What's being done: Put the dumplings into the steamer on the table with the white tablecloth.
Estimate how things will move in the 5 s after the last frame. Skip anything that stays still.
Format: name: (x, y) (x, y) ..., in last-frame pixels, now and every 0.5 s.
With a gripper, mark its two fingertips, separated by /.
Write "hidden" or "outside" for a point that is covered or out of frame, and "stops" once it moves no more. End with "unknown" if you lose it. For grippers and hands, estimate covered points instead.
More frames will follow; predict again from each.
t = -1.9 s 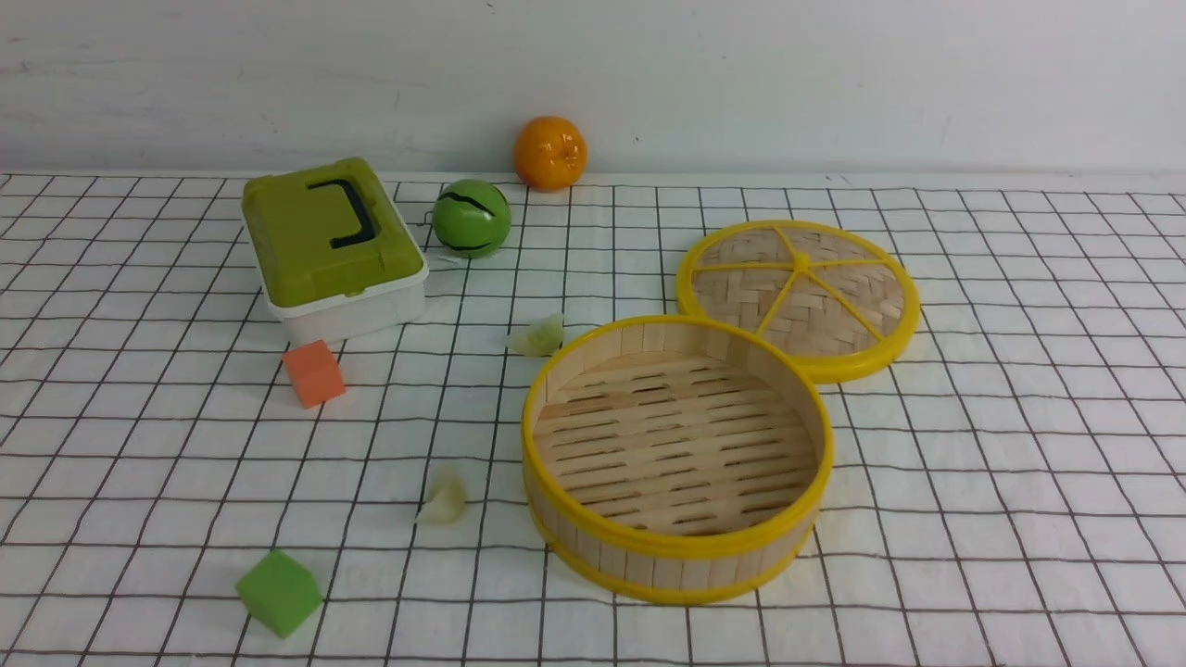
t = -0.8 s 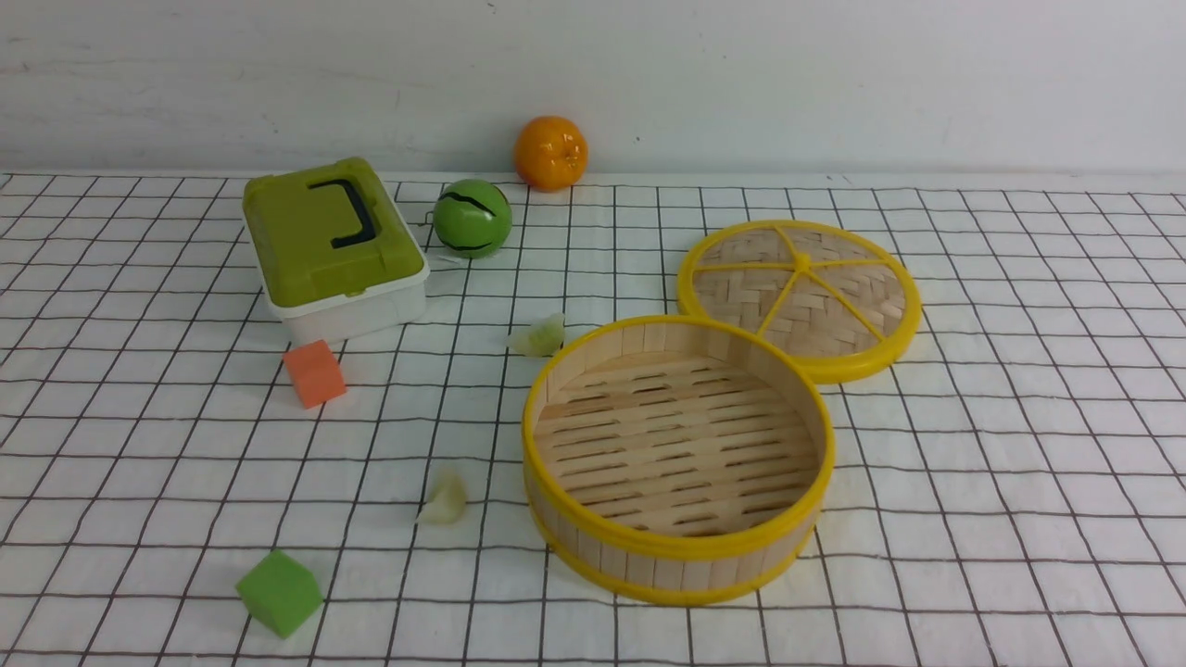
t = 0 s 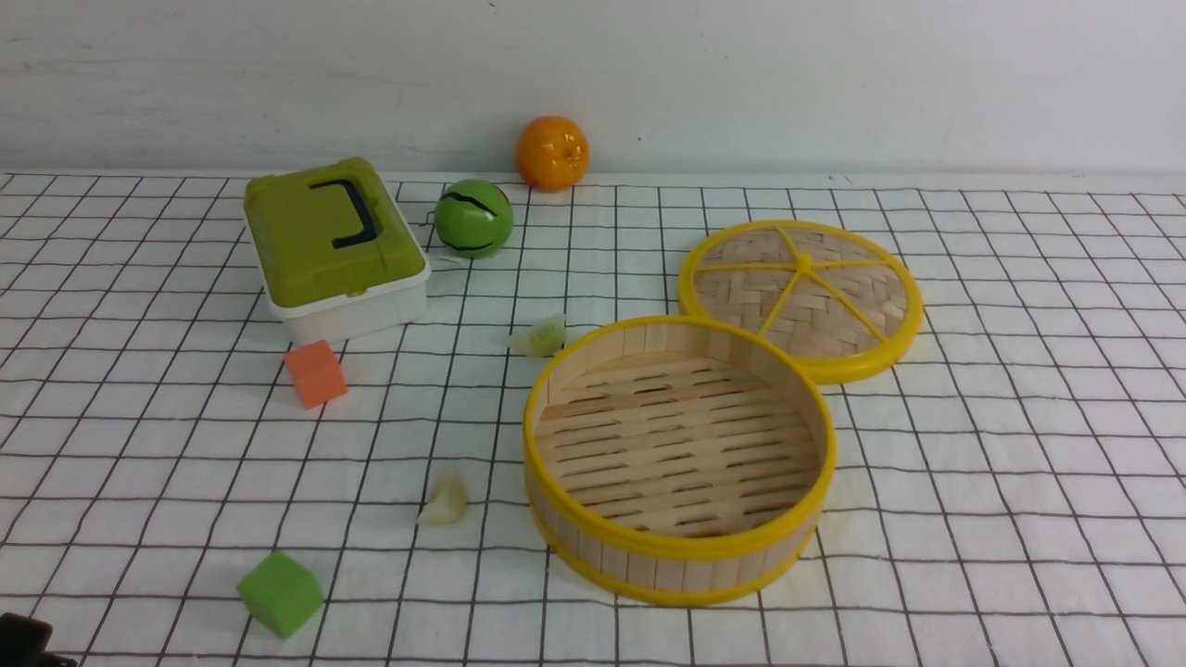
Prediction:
pale green dumpling: (539, 337) (539, 337) (539, 337) (539, 337) (539, 337) (539, 337) (533, 340) (612, 271) (700, 383) (716, 414) (715, 413)
robot's left gripper: outside/(25, 635) outside (95, 515)/(96, 515) (330, 320)/(405, 327) (471, 285)/(534, 296) (512, 316)/(567, 329) (535, 335)/(555, 339) (574, 198)/(600, 200) (750, 392)/(776, 400) (700, 405)/(751, 419) (522, 129)/(614, 162)

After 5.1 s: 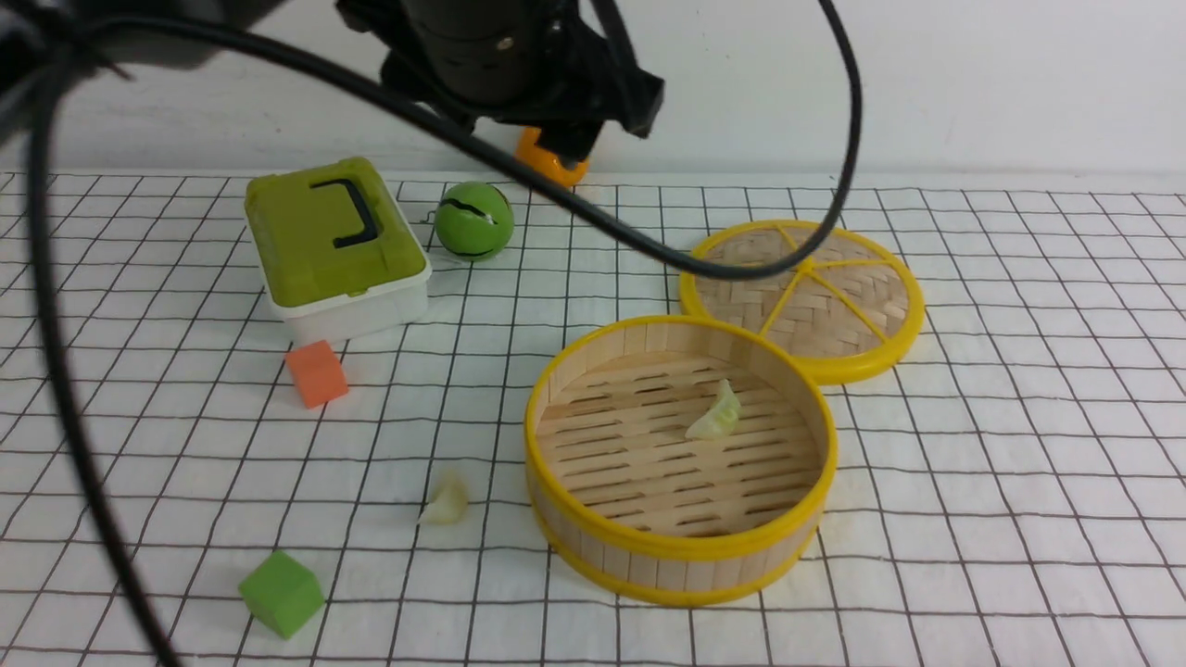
pale green dumpling: (445, 500) (445, 500) (445, 500) (452, 498) (458, 502) (455, 505) (453, 508) (510, 488) (607, 452) (635, 431) (635, 422)
robot's left gripper: (474, 114)/(565, 149) (271, 399)/(369, 411) (312, 484)/(386, 486) (385, 490)/(448, 491) (420, 494)/(457, 493) (402, 469)/(477, 470) (426, 514)/(483, 514) (457, 441)/(498, 441) (618, 417)/(658, 421) (616, 406)/(678, 412) (442, 166)/(491, 176)

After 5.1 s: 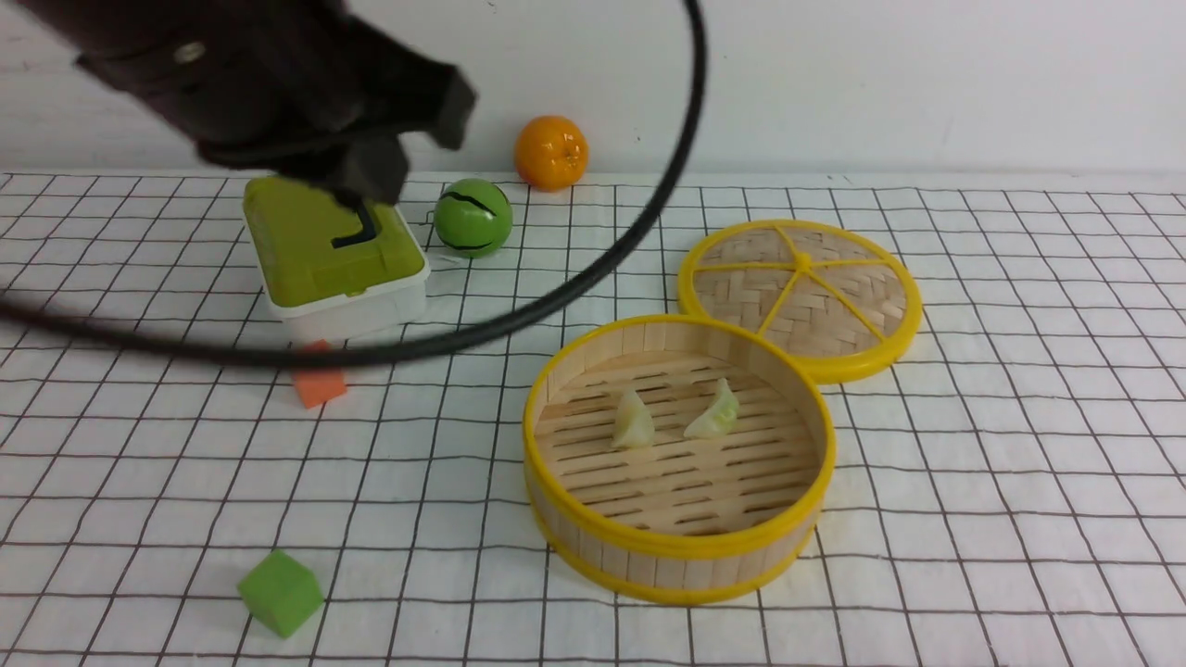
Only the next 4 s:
robot's left gripper: (362, 172)/(392, 178) (78, 545)/(78, 545) outside (19, 571)/(19, 571) outside outside stops

